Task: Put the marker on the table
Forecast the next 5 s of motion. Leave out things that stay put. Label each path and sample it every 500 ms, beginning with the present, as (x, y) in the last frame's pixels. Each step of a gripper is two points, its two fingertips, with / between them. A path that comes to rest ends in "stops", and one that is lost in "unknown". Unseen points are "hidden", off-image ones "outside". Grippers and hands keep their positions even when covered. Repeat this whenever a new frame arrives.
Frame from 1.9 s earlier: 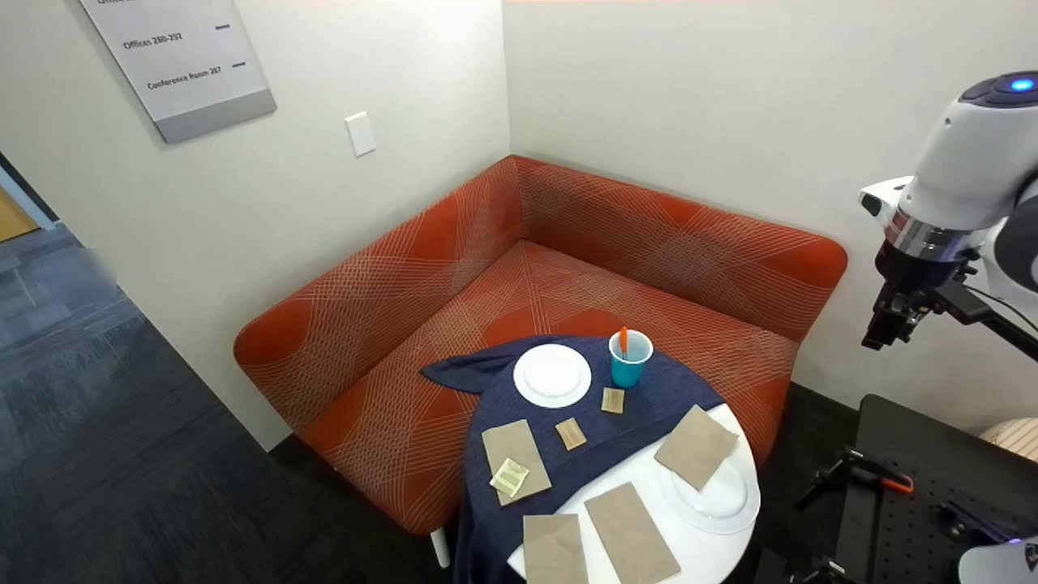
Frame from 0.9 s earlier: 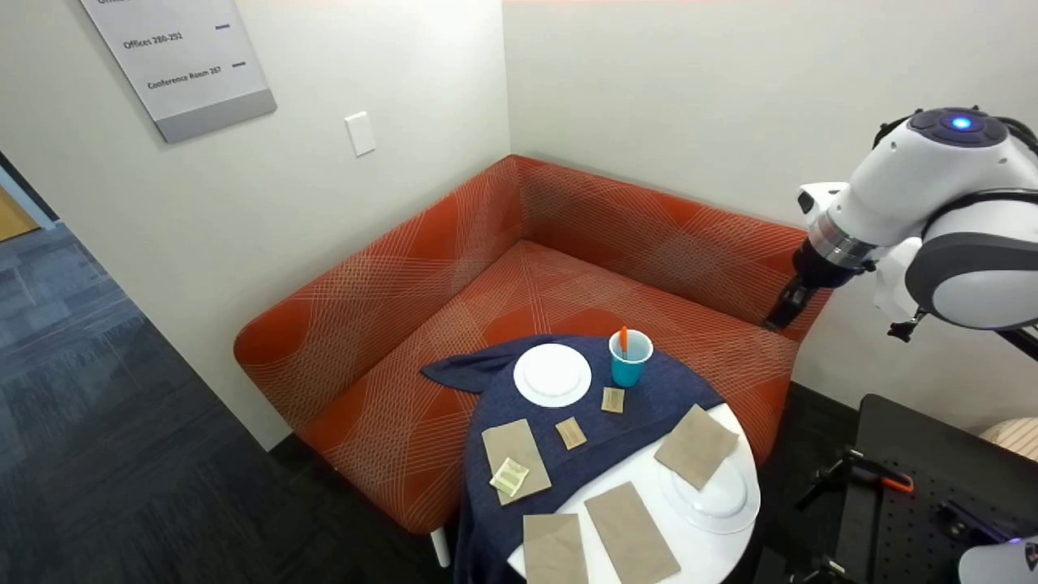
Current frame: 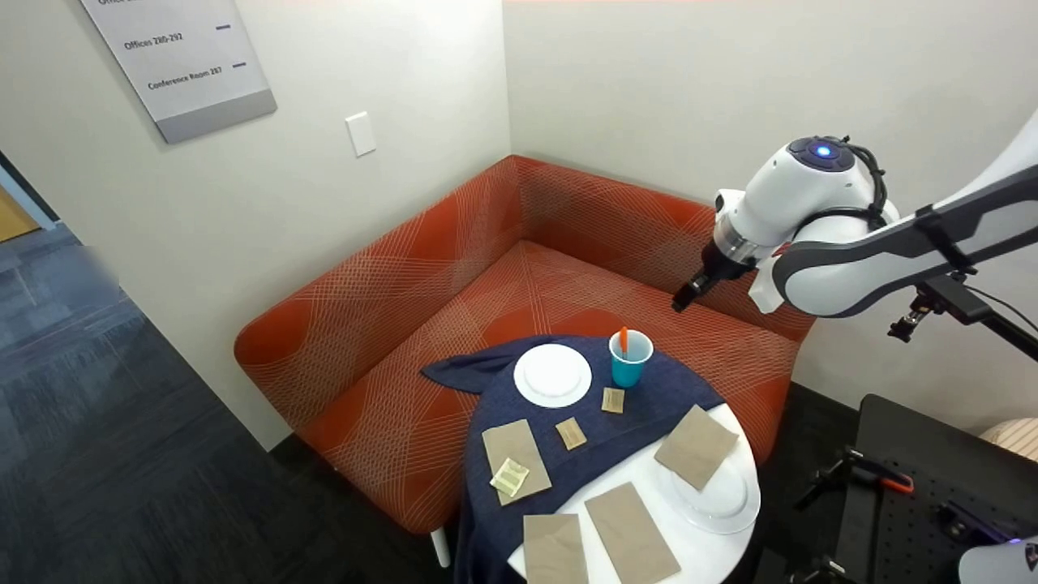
gripper: (704, 283)/(677, 307) (675, 298)/(647, 319) (659, 317)/(632, 335) (659, 320)/(631, 338) (658, 330)/(630, 348) (652, 328)/(623, 344) (647, 333)/(629, 342) (642, 335)/(629, 342) (638, 335)/(628, 340) stops

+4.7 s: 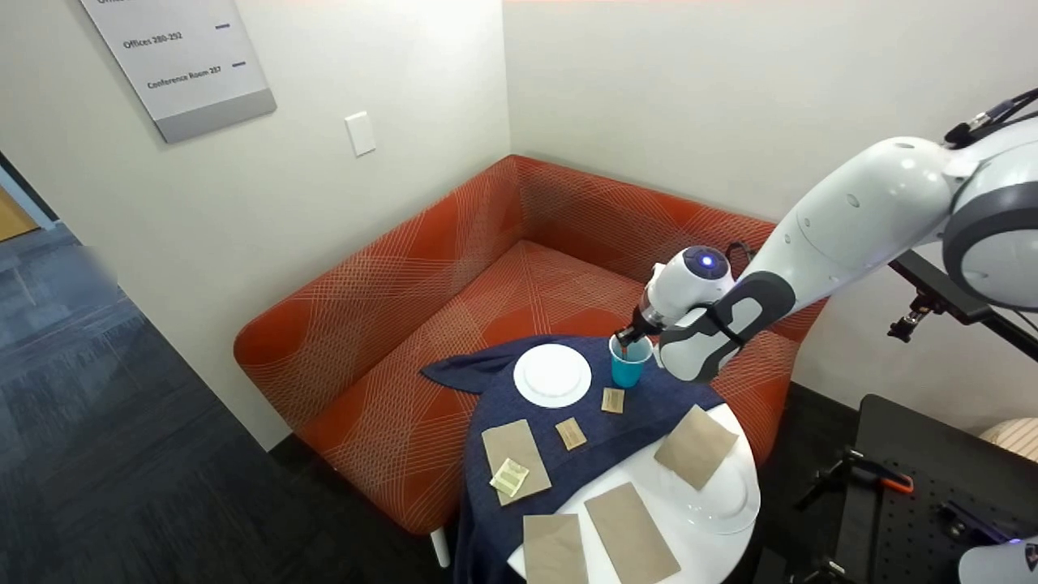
orange-capped marker: (624, 354) (624, 354) (624, 354) (624, 355) (623, 356) (623, 357) (627, 351) (633, 335) (634, 318) (626, 325) (624, 345)
gripper: (633, 337)/(623, 342) (632, 340)/(622, 345) (632, 339)/(622, 344) (627, 342)/(622, 344) (627, 338)/(622, 341) (623, 346)/(619, 349) (628, 338)/(623, 341) (632, 323)/(627, 326) (636, 305)/(631, 309) (626, 311)/(621, 315) (622, 334)/(618, 339)

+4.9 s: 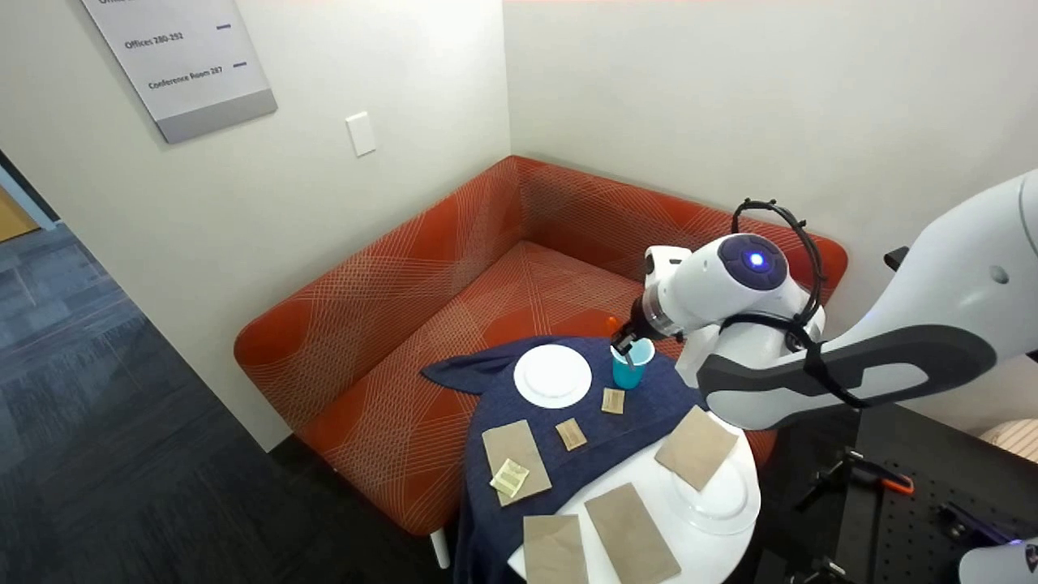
orange-capped marker: (621, 342) (642, 366) (658, 388) (663, 402) (667, 408) (663, 408) (645, 406) (631, 407) (627, 414) (622, 422) (620, 427)
gripper: (621, 330)/(616, 335) (640, 354)/(636, 360) (649, 376)/(646, 382) (652, 387)/(649, 393) (655, 394)/(653, 399) (655, 396)/(653, 401) (639, 392)/(637, 397) (619, 398)/(617, 403) (615, 409)/(613, 416) (616, 399)/(609, 425) (609, 395)/(601, 430)

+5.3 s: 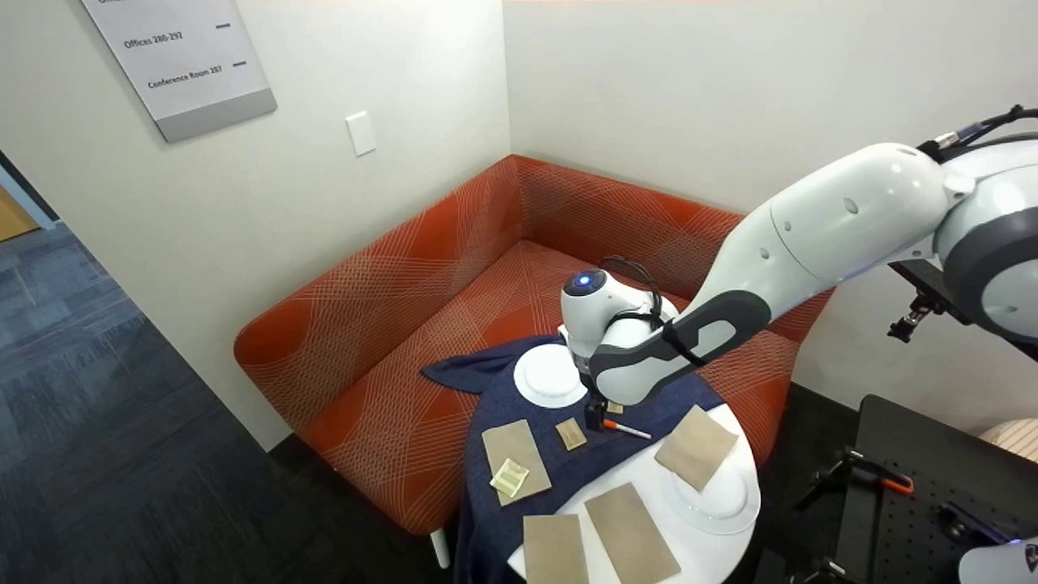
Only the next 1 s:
gripper: (608, 392)/(599, 428) (612, 381)/(603, 421) (632, 364)/(622, 408)

